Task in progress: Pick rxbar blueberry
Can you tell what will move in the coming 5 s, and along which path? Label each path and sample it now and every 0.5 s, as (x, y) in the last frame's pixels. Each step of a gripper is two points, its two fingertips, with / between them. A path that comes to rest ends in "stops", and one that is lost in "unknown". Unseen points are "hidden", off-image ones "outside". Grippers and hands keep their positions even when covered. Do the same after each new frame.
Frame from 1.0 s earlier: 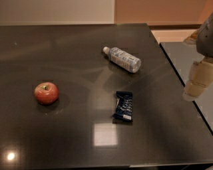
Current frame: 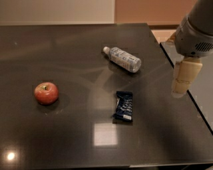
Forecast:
robot gripper: (177, 96)/(166, 42) (165, 100)/(150, 51) (153, 103)/(135, 60) (147, 109)/(128, 66) (140, 114)/(122, 71) (136, 119)/(117, 76) (137, 123)/(116, 80) (137, 125)/(118, 85) (134, 124)/(118, 88) (129, 115)/(119, 92) (127, 106)/(121, 94)

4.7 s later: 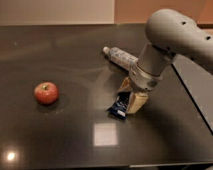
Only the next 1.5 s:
dark blue snack bar: (121, 105) (122, 109) (120, 105) (117, 87)
robot gripper: (127, 112)/(119, 93) (127, 102)/(123, 94) (125, 94)/(123, 89) (124, 76)/(123, 71)

